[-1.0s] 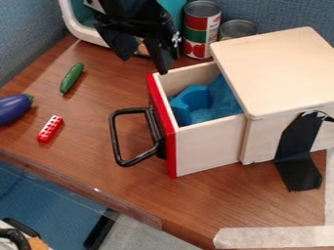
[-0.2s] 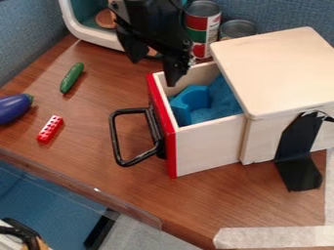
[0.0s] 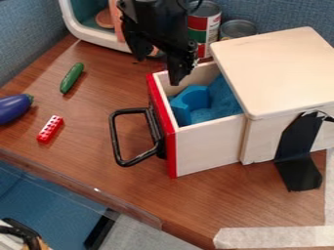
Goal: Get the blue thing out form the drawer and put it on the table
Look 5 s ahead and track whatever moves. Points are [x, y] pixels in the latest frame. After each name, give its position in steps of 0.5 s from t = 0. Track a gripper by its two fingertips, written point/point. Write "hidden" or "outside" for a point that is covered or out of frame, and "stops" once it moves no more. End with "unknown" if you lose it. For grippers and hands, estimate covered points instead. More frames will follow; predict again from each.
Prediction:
blue arch block: [189, 103] [189, 103] [189, 103] [189, 103] [189, 103] [189, 103] [189, 103] [189, 103] [188, 103] [186, 97] [183, 70]
black robot gripper: [140, 61]/[174, 85] [146, 62]/[178, 88] [149, 67]/[180, 94] [161, 73]/[194, 97] [167, 77]/[198, 101] [169, 81]/[199, 105] [171, 89]/[200, 115] [171, 94]/[198, 118] [175, 97]/[192, 112] [178, 93]/[187, 101] [174, 65]/[183, 73]

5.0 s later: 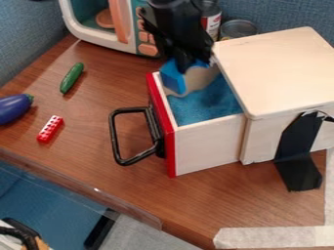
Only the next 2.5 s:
blue arch block: [183, 70] [142, 51] [116, 63] [99, 77] [111, 94] [111, 94]
black robot gripper: [174, 65]/[183, 73] [132, 47]/[141, 53] [106, 60]/[117, 67] [87, 75]/[99, 81] [98, 92]/[112, 98] [79, 68]/[111, 82]

